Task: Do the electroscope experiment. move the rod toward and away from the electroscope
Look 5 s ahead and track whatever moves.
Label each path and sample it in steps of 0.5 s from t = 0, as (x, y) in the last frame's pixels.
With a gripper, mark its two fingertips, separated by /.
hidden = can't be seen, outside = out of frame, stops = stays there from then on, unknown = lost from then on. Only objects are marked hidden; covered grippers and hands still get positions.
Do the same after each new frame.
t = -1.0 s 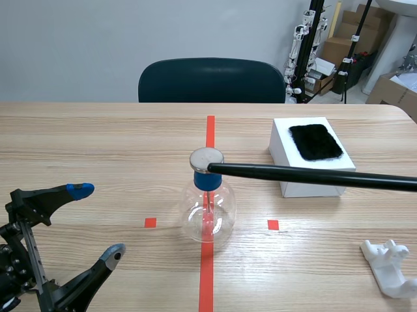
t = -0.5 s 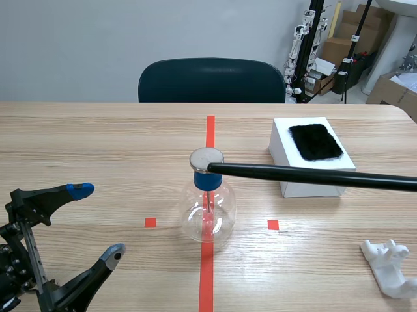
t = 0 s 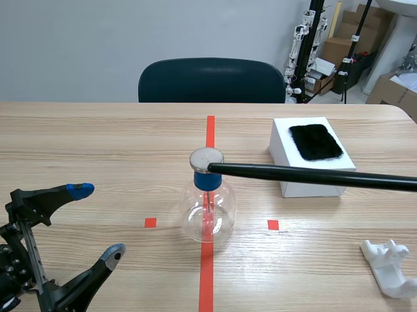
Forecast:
black rod: (322, 177) (322, 177) (332, 145) (342, 113) (352, 81) (337, 55) (308, 92) (314, 126) (309, 129) (332, 90) (373, 48)
right gripper: outside outside outside outside outside outside (396, 73)/(390, 88) (383, 107)/(378, 121) (376, 109)/(371, 123) (416, 88)/(410, 101) outside

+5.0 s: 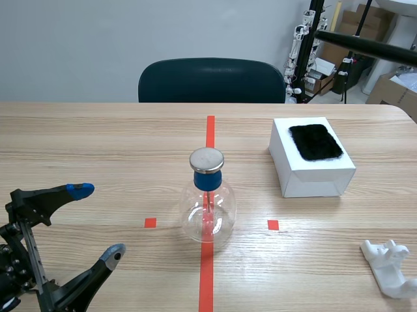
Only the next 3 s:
black rod: (373, 48) (368, 105) (365, 139) stops

